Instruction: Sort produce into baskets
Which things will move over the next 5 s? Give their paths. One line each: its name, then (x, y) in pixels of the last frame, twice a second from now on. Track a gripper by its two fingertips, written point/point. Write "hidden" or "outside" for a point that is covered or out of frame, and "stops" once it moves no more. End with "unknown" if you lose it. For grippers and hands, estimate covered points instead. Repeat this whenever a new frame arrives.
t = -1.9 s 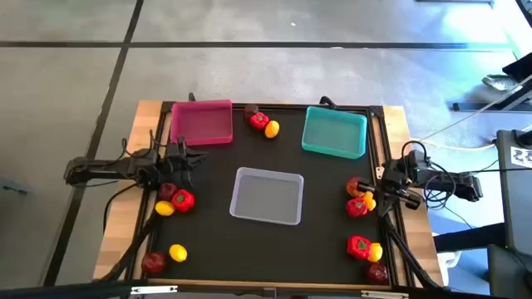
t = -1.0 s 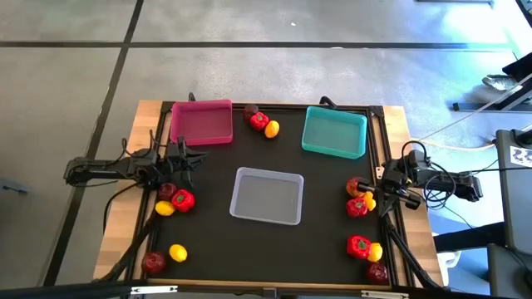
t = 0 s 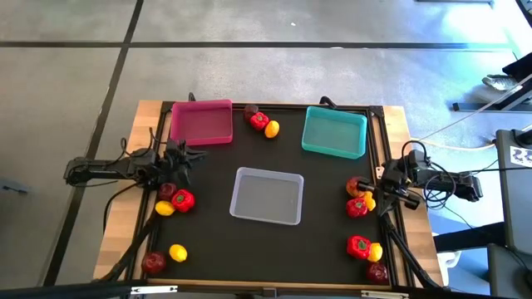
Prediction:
left gripper: (190, 185)/(208, 152) (193, 182)/(207, 148) (194, 179)/(206, 146) (194, 178)/(207, 145) (196, 177)/(208, 146) (199, 177)/(209, 146) (200, 174)/(210, 144) (194, 175)/(210, 144) (193, 178)/(213, 147) (194, 181)/(217, 149) (194, 184)/(221, 152)
right gripper: (380, 217)/(357, 183) (370, 203)/(341, 176) (365, 197)/(334, 171) (363, 196)/(333, 169) (361, 196)/(333, 167) (358, 193)/(332, 163) stops

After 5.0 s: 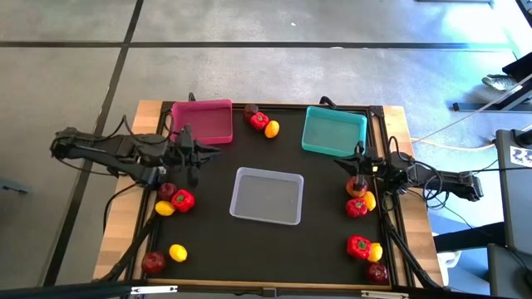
red bell pepper: (183, 200) (183, 200) (183, 200) (183, 200) (183, 200) (184, 201) (185, 208) (189, 206) (192, 181) (196, 151) (199, 122)
left gripper: (194, 184)/(221, 152) (189, 190)/(213, 165) (177, 197)/(197, 181) (173, 205)/(190, 196) (173, 211)/(190, 202) (174, 214)/(191, 205) (176, 215)/(193, 204) (179, 212)/(196, 200) (185, 188)/(200, 176) (192, 160)/(204, 146) (199, 133)/(207, 117)
right gripper: (357, 190)/(333, 160) (356, 190)/(333, 159) (356, 189)/(333, 157) (356, 189)/(333, 157) (356, 189)/(333, 157) (356, 189)/(333, 157) (355, 188)/(333, 156) (355, 188)/(333, 155) (354, 186)/(334, 153) (353, 183)/(336, 150) (352, 181)/(337, 148)

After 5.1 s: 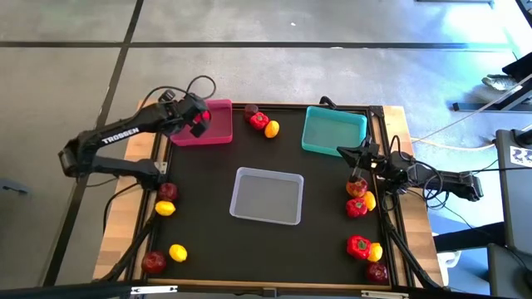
left gripper: (199, 129)/(207, 111) (194, 128)/(202, 114) (190, 127)/(197, 112) (190, 126)/(199, 112) (191, 126)/(202, 111) (193, 125)/(204, 107) (198, 126)/(207, 105) (215, 132)/(221, 110) (241, 134)/(247, 113) (253, 136)/(259, 114) (254, 135)/(261, 115)

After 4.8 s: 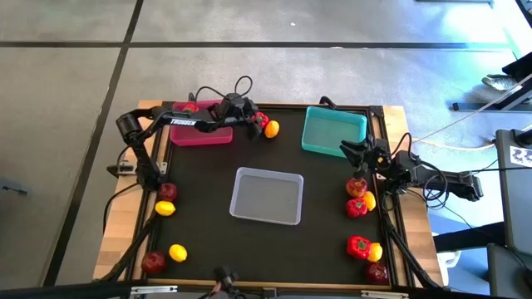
red bell pepper: (259, 120) (259, 120) (259, 120) (259, 120) (258, 116) (239, 100) (226, 101) (217, 107) (208, 113) stops
left gripper: (254, 135)/(260, 115) (255, 135)/(261, 115) (257, 133)/(262, 115) (257, 130)/(263, 115) (256, 125)/(263, 109) (237, 110)/(241, 93) (226, 111)/(230, 94) (218, 116)/(222, 100) (210, 122)/(214, 105) stops

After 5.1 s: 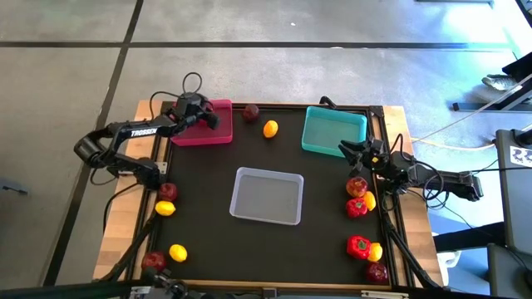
yellow lemon: (270, 129) (270, 129) (270, 129) (270, 129) (270, 129) (270, 129) (270, 129) (271, 129) (271, 129) (268, 133) (264, 145)
left gripper: (209, 124)/(212, 104) (215, 122)/(216, 100) (225, 129)/(231, 110) (236, 134)/(244, 116) (249, 136)/(257, 117) (263, 138)/(269, 119) (268, 139)/(273, 120) (269, 138)/(274, 122) (268, 137)/(273, 122) (265, 140)/(270, 126) (260, 153)/(265, 138)

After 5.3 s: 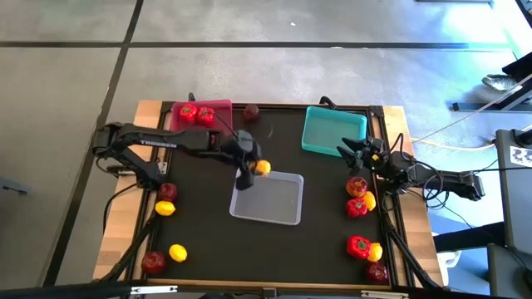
yellow lemon: (261, 168) (252, 178) stops
left gripper: (255, 175)/(262, 160) (246, 185)/(254, 170) (244, 188)/(250, 173) (242, 189)/(250, 171) (241, 190)/(250, 168) stops
right gripper: (350, 174)/(342, 138) (350, 174)/(342, 138) (352, 176)/(339, 140) (356, 179)/(339, 143) (361, 182)/(338, 146) (365, 181)/(340, 148) (366, 182)/(344, 156) (368, 192)/(347, 177) (373, 203)/(356, 193) (370, 211)/(356, 203) (367, 214)/(353, 207)

